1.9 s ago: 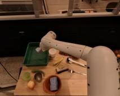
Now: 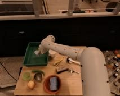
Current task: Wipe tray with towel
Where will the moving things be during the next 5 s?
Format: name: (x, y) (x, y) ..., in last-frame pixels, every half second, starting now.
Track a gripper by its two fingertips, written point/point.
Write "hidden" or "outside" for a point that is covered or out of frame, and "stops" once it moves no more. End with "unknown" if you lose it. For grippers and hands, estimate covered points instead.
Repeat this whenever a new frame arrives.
small white towel: (37, 53) (37, 55) (36, 56) (36, 57) (36, 57) (37, 55) (35, 54) (34, 58) (34, 59) (35, 57) (35, 55)
robot's right gripper: (40, 53)/(40, 53) (39, 55)/(39, 54) (39, 56)/(39, 56) (39, 57)/(38, 56) (38, 57)/(38, 57) (39, 55)/(39, 54) (37, 53)/(37, 53) (34, 58)/(34, 58) (40, 59)/(39, 59) (42, 55)/(41, 54) (37, 54)/(36, 54)

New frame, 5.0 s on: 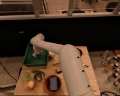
small white towel: (35, 55) (34, 59) (36, 59) (37, 57) (35, 57) (35, 59) (38, 60) (39, 58) (39, 56) (39, 57) (39, 59)
robot's right gripper: (37, 54)/(36, 54) (34, 59)/(33, 59) (40, 59)/(40, 59) (40, 55)/(40, 55) (35, 56)/(34, 56) (34, 59)/(33, 58) (41, 60)/(40, 60) (42, 57)/(41, 56) (38, 56)/(37, 56) (37, 59)/(36, 59) (41, 59)/(40, 58)

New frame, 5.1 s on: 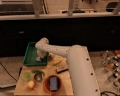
small white towel: (39, 59) (37, 57) (37, 55) (37, 54) stops
robot's right gripper: (41, 58)/(40, 58) (40, 56)/(39, 56) (40, 54)/(39, 54) (39, 53)/(39, 53) stops

